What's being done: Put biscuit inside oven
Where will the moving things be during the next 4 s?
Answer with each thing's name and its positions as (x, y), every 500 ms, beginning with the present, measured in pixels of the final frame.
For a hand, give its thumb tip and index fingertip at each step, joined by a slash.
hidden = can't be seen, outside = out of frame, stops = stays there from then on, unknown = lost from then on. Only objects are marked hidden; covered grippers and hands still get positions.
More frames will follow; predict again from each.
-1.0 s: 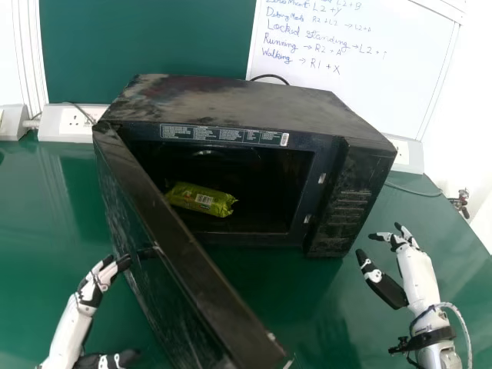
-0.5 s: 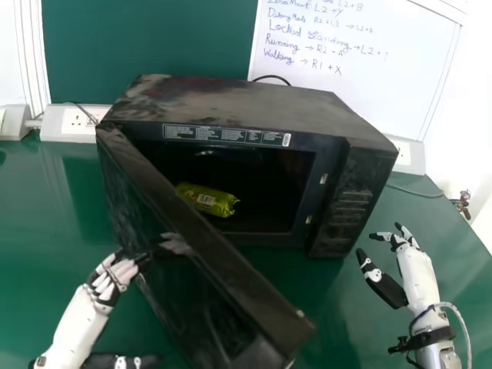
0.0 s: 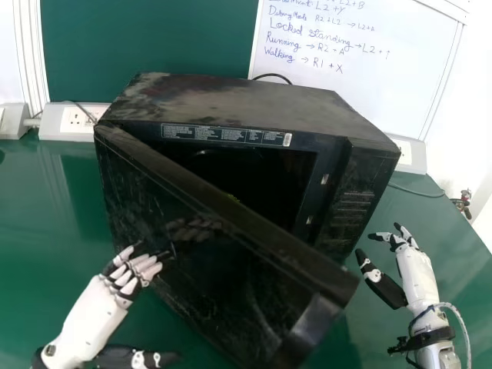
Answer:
black microwave door: (211, 255) (215, 247) (219, 239) (222, 231) (227, 219) (226, 211) (227, 206) (223, 196) (220, 191)
left robot hand: (178, 357)/(171, 254) (187, 349)/(183, 251) (193, 340)/(192, 248) (195, 330)/(194, 243) (197, 320)/(198, 238) (196, 316)/(198, 236) (202, 310)/(202, 232) (206, 299)/(207, 227) (208, 294)/(208, 225)
right robot hand: (357, 249)/(367, 237) (357, 249)/(367, 236) (356, 249)/(366, 236) (357, 249)/(367, 236) (359, 250)/(369, 237) (367, 250)/(379, 238) (373, 251)/(383, 239) stops

